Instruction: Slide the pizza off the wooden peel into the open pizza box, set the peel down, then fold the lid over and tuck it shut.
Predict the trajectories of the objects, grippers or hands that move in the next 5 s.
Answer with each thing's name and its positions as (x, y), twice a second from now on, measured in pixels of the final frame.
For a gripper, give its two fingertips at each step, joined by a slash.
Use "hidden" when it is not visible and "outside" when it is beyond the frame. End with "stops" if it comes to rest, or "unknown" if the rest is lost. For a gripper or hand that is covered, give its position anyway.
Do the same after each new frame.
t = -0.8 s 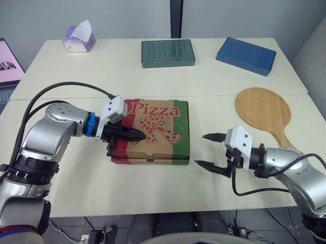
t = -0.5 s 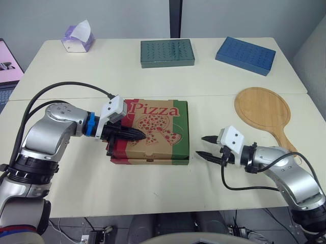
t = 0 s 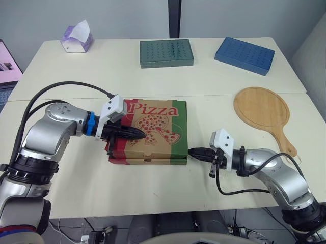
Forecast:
left gripper: (146, 136)/(146, 135) (146, 136)/(146, 135) (146, 136)/(146, 134) (145, 135)/(145, 134) (133, 127)/(133, 125) (103, 135)/(103, 134) (109, 146)/(109, 144) (116, 142)/(115, 141) (127, 139)/(127, 137) (110, 119)/(110, 117) (121, 135)/(121, 133)
right gripper: (188, 152)/(188, 150) (186, 150)/(186, 148) (197, 146)/(197, 144) (181, 144)/(181, 143) (173, 145)/(173, 144) (172, 146)/(172, 144) (172, 147)/(172, 145) (173, 147)/(173, 145) (177, 142)/(177, 140) (187, 123)/(188, 122) (190, 131)/(191, 129)

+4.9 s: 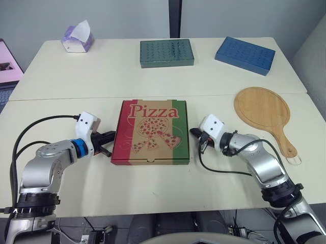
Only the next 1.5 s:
cardboard pizza box: (152, 133) (156, 133) (160, 133) (163, 134)
left gripper: (120, 135)/(120, 133) (125, 134)/(124, 132) (119, 136)/(119, 134) (74, 147)/(73, 145)
right gripper: (190, 131)/(190, 129) (193, 132)/(193, 131) (205, 133)/(205, 131) (254, 128)/(254, 126)

